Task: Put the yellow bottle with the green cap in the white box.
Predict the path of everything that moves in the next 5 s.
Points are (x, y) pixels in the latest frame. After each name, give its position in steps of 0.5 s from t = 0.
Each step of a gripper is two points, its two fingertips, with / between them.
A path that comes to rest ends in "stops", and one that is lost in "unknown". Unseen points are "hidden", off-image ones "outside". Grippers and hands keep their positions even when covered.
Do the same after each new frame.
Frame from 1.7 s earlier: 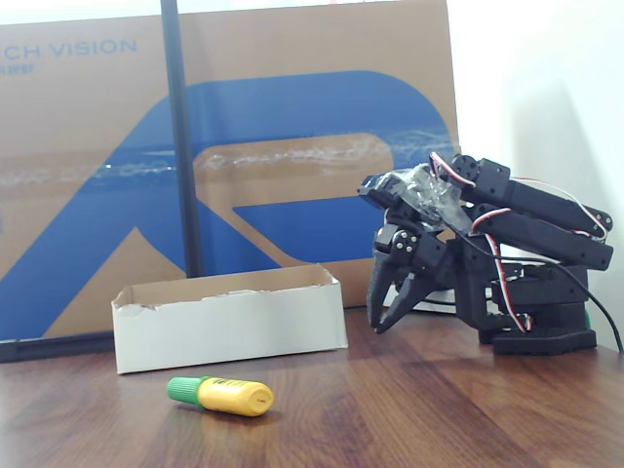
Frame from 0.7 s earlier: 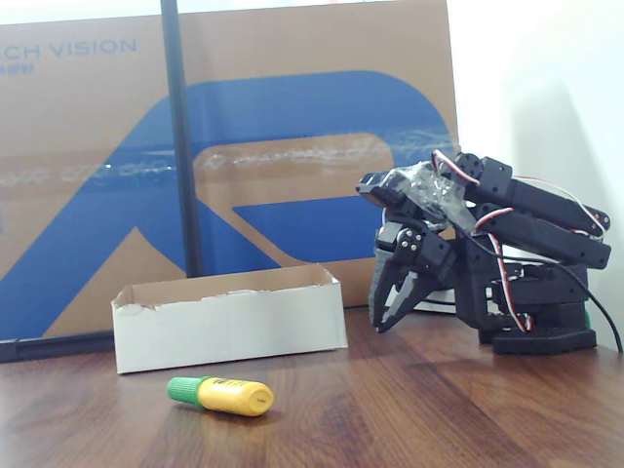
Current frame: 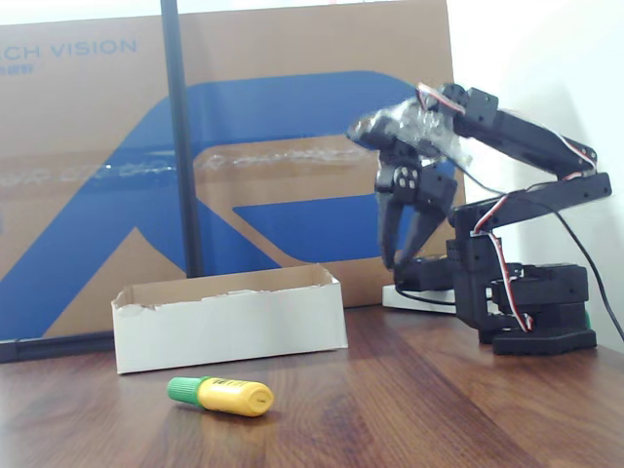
black robot gripper: (389, 268)/(398, 272) (354, 267)/(369, 273) (319, 267)/(340, 273) (287, 271)/(313, 279) (264, 296)/(296, 302) (241, 321)/(278, 326) (210, 335)/(256, 339) (178, 350)/(235, 352) (198, 370)/(253, 368) (212, 387)/(266, 382) (223, 396)/(270, 388)

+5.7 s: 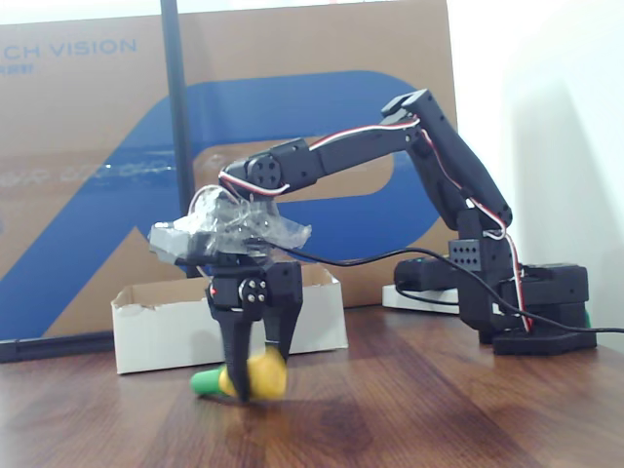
yellow bottle with green cap: (243, 378) (235, 327) (227, 277) (221, 235) (223, 233) (236, 247) hidden hidden hidden hidden hidden
black robot gripper: (244, 401)/(275, 386) (232, 347)/(261, 340) (219, 294)/(247, 295) (209, 251)/(234, 258) (204, 247)/(226, 257) (217, 258)/(237, 269) (235, 267)/(251, 277) (253, 274)/(265, 281) (271, 280)/(278, 285) (294, 302)/(299, 307) (321, 335)/(325, 340)

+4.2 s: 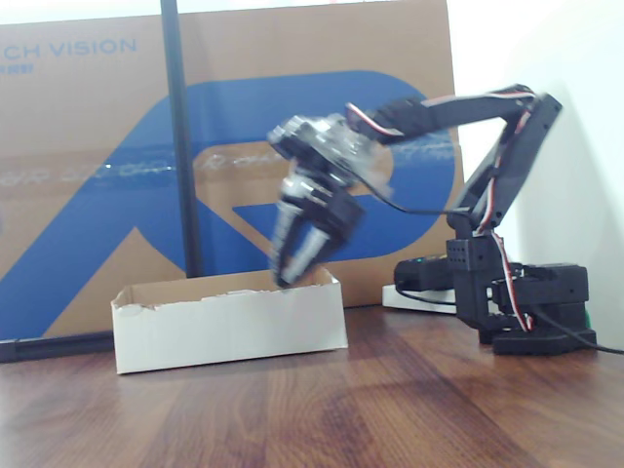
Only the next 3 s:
black robot gripper: (278, 283)/(284, 287) (305, 315)/(310, 320) (331, 348)/(335, 353) (365, 346)/(370, 351) (370, 341)/(375, 346) (375, 335)/(380, 341) (379, 331)/(384, 336)

